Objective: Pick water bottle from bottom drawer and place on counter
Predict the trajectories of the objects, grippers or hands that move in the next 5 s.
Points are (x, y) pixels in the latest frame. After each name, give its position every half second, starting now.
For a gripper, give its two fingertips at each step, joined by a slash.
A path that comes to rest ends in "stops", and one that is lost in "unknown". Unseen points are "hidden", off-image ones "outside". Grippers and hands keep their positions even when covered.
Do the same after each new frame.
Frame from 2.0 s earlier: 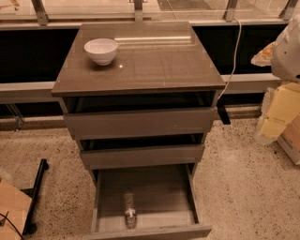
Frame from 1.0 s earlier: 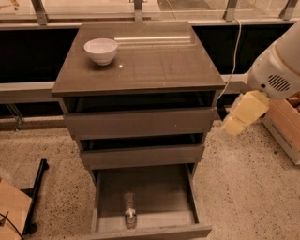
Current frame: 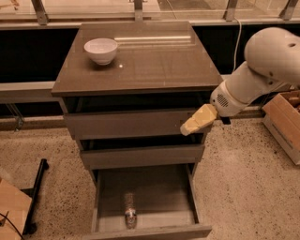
robot gripper: (183, 131)/(218, 99) (180, 131)/(217, 106) (170, 135)/(208, 120) (160, 148)/(202, 144) (149, 161)/(195, 168) (146, 167)/(191, 176) (143, 168)/(186, 181) (141, 168)/(175, 186) (138, 169)/(168, 188) (134, 171)/(164, 190) (128, 174)/(159, 191)

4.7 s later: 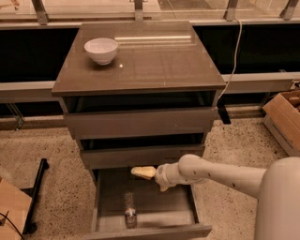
robot gripper: (133, 171)/(163, 190) (126, 175)/(157, 192) (120, 178)/(152, 193) (115, 183)/(147, 197) (113, 188)/(145, 204) (113, 189)/(144, 207) (114, 191)/(144, 210) (117, 194)/(146, 214) (121, 199)/(147, 217) (124, 202)/(145, 216) (126, 203)/(138, 211)

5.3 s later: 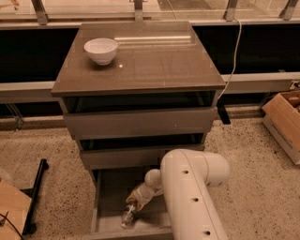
clear plastic water bottle: (131, 210) (134, 210) (141, 210) (148, 208) (153, 200) (157, 194) (159, 189) (163, 184) (167, 176) (168, 151) (166, 120)
robot gripper: (127, 201)/(138, 210) (130, 199)/(141, 210) (136, 200)/(148, 211) (142, 198)/(156, 209) (146, 192)/(162, 202) (149, 186)/(166, 196) (150, 181)/(167, 192) (154, 176)/(172, 186) (157, 168)/(177, 178) (157, 143)/(178, 152) (155, 113)/(177, 120)

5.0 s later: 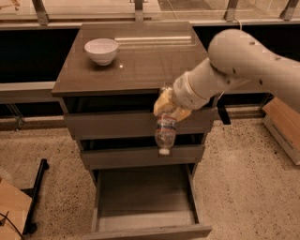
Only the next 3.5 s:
clear plastic water bottle: (166, 120) (157, 89) (156, 76) (157, 68) (156, 60) (153, 51) (150, 51) (149, 49)
robot gripper: (155, 113)/(177, 120) (145, 82)/(168, 89) (143, 67)/(167, 75) (146, 58)/(168, 68) (148, 48)/(166, 61) (147, 40)/(163, 54) (145, 39)/(159, 54) (143, 37)/(159, 53)

